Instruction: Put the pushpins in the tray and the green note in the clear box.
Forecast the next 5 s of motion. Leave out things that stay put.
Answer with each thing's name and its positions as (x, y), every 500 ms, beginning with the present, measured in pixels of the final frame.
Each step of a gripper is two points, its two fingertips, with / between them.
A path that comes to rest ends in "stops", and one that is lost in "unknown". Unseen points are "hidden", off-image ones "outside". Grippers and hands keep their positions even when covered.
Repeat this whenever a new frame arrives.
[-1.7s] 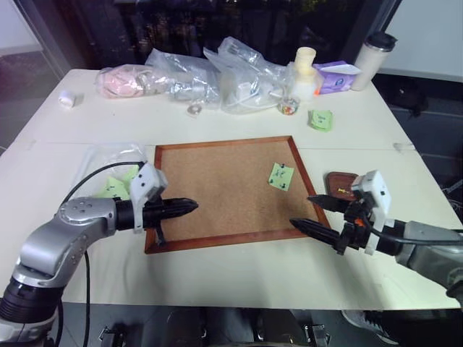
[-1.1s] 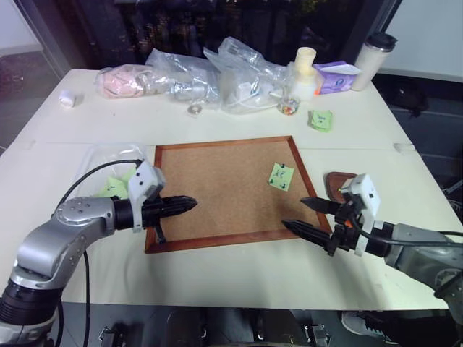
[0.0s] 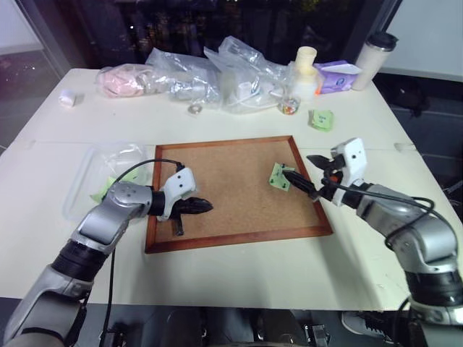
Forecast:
dark blue pushpin: (283, 166) (283, 166) (283, 166) (288, 167) (311, 172) (334, 177) (346, 178) (344, 180) hidden hidden (361, 197)
right gripper: (281, 171)/(306, 156) (281, 169)/(297, 159) (281, 167)/(289, 162) (286, 167)/(288, 165) (309, 172)/(311, 170) (332, 177)/(334, 174) (344, 177)/(347, 175) (341, 178)/(346, 176) (341, 166)/(370, 170) (304, 181)/(330, 175) (281, 191)/(304, 178)

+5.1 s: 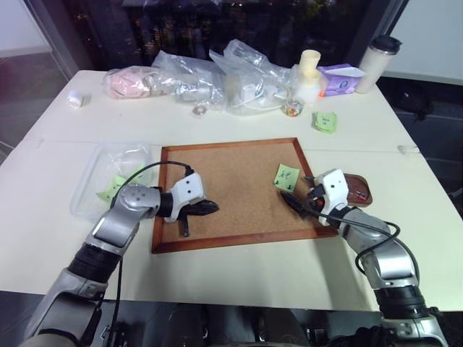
green sticky note: (287, 178) (287, 177) (279, 173) (279, 173) (279, 173) (279, 173) (279, 174) (276, 174) (277, 168) (282, 160) (284, 160)
blue pushpin: (289, 187) (288, 187) (299, 171) (315, 175) (332, 178) (345, 183) (349, 187) (348, 187) (348, 187) (347, 186) (345, 184)
green pushpin: (276, 183) (276, 183) (276, 182) (276, 182) (276, 182) (277, 182) (277, 182) (276, 181) (278, 173) (284, 165) (286, 165)
left gripper: (219, 208)/(218, 206) (219, 208)/(218, 206) (218, 209)/(216, 207) (218, 209)/(217, 207) (218, 209)/(217, 207) (219, 209)/(218, 207) (219, 209)/(218, 207) (219, 209)/(218, 207) (219, 209)/(217, 207) (230, 173)/(228, 171) (250, 139)/(247, 139)
right gripper: (280, 192)/(303, 178) (285, 187)/(288, 184) (297, 171)/(300, 168) (313, 174)/(317, 172) (329, 177)/(334, 175) (309, 179)/(321, 173) (260, 181)/(283, 170) (266, 180)/(277, 174) (275, 172)/(278, 170) (281, 164)/(284, 162) (283, 164)/(286, 162)

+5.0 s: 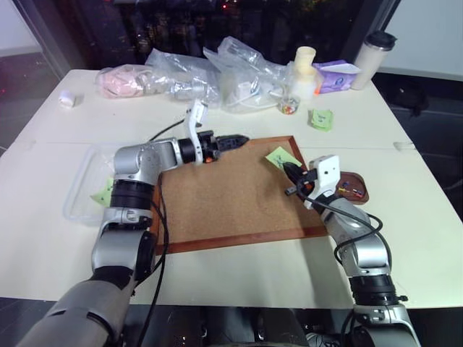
green sticky note: (284, 160) (287, 153) (286, 151) (283, 152) (279, 153) (266, 164) (252, 176) (254, 165) (256, 154) hidden hidden
green pushpin: (286, 165) (289, 158) (288, 156) (282, 155) (276, 155) (306, 152) (344, 148) (350, 173) (346, 181) hidden hidden
left gripper: (250, 139)/(247, 139) (262, 156)/(258, 158) (266, 144)/(255, 155) (271, 141)/(259, 155) (276, 140)/(265, 156) (269, 151)/(266, 154) (262, 160)/(260, 161) (269, 154)/(267, 153) (273, 142)/(271, 140) (212, 127)/(210, 124) (143, 141)/(140, 139)
right gripper: (283, 164)/(286, 162) (286, 157)/(289, 155) (286, 155)/(289, 153) (280, 155)/(283, 153) (273, 155)/(276, 153) (303, 151)/(306, 149) (342, 147)/(345, 145) (348, 172)/(351, 170) (343, 180)/(347, 179) (303, 161)/(321, 152) (260, 168)/(281, 149)

